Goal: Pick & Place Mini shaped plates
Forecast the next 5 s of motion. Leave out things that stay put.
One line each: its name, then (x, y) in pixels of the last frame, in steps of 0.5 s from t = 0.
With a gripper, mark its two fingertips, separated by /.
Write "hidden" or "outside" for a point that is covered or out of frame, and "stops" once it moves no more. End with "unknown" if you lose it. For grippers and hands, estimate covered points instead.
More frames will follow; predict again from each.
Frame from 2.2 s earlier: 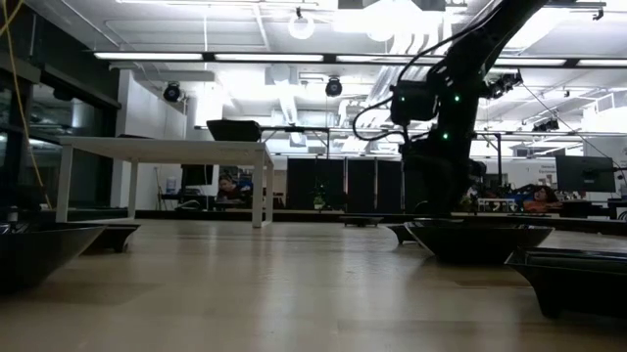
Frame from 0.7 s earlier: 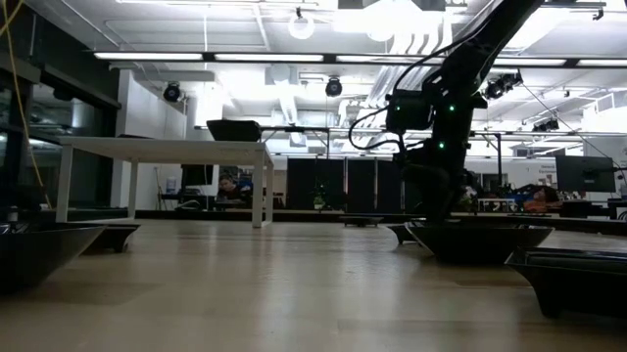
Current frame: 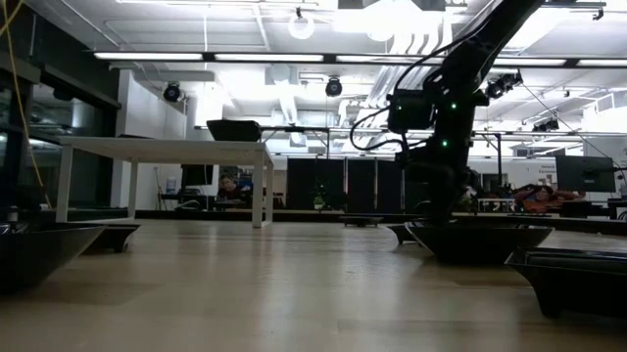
small black square plate: (437, 225) (435, 211) (420, 165) (418, 80) (464, 10) hidden hidden hidden hidden hidden hidden
robot's right gripper: (440, 229)/(440, 229) (436, 207)/(436, 207) (424, 156)/(424, 156) (427, 71)/(427, 71) outside outside outside outside outside outside outside

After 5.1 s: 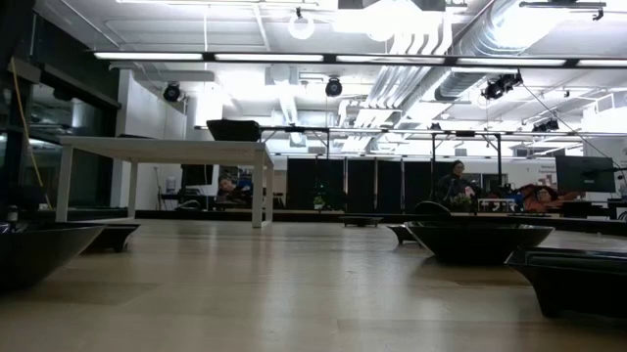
small black square plate: hidden hidden hidden hidden hidden hidden hidden (207, 66) (188, 90) (170, 120) (169, 135)
robot's left gripper: outside outside outside outside outside outside (279, 12)/(279, 12) (213, 51)/(213, 51) (187, 86)/(187, 86) (169, 114)/(169, 114) (172, 129)/(172, 129)

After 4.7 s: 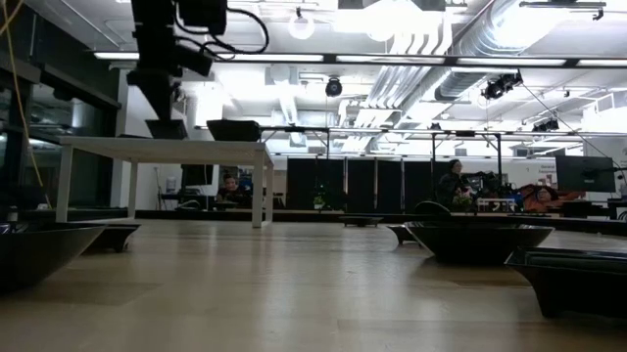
small black square plate: (167, 129) (170, 138) (169, 141) stops
robot's left gripper: (167, 123)/(167, 123) (172, 133)/(172, 133) (171, 137)/(171, 137) (180, 128)/(177, 131) (184, 94)/(183, 96) (201, 46)/(202, 46) (214, 23)/(215, 23) outside outside outside outside
robot's right gripper: outside outside outside outside outside outside/(386, 19) (351, 41)/(352, 55) (349, 144)/(358, 148) (348, 187)/(358, 188) (350, 201)/(360, 203) (350, 206)/(359, 208)

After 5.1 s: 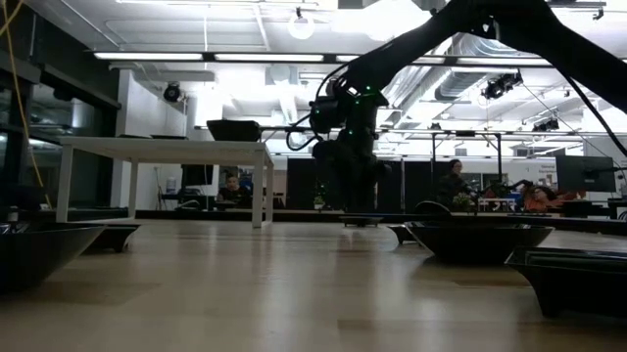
small black footed plate: (361, 221) (361, 221) (361, 221) (363, 220) (365, 219) (368, 214) (367, 181) (369, 106) hidden hidden hidden
robot's right gripper: (347, 206)/(357, 209) (350, 216)/(360, 218) (350, 221)/(359, 222) (355, 222)/(361, 222) (359, 222)/(360, 222) (362, 219)/(362, 219) (367, 177)/(367, 177) (374, 98)/(374, 98) outside outside outside

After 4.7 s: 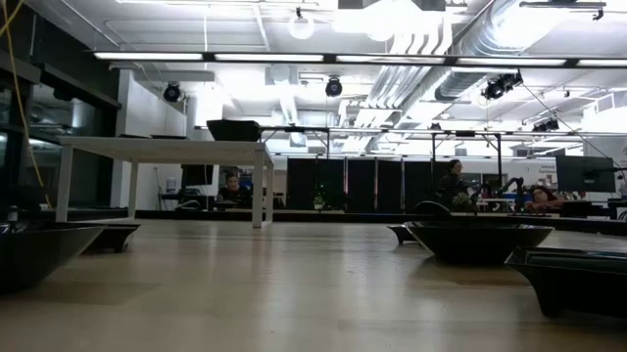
robot's left gripper: outside outside outside outside outside outside outside outside outside (214, 52)/(214, 52) (190, 102)/(190, 102)

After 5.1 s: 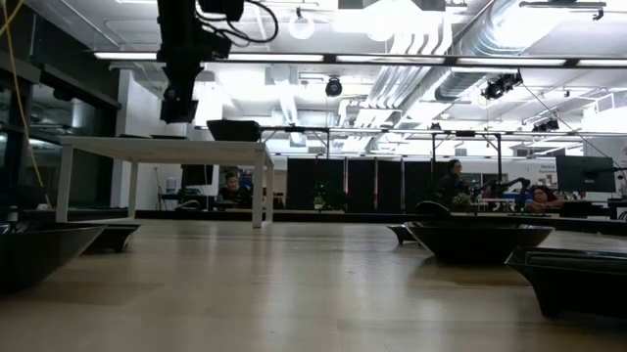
small black footed plate: (178, 111) (178, 108) (177, 112) (179, 122) (177, 125) (173, 127) stops
robot's left gripper: (186, 106)/(186, 106) (187, 102)/(187, 102) (172, 117)/(172, 117) (182, 120)/(182, 120) (179, 123)/(179, 123) (176, 124)/(176, 124) (174, 123)/(174, 123) (174, 123)/(174, 123) (164, 132)/(164, 132) (173, 127)/(173, 128) (174, 127)/(174, 127)

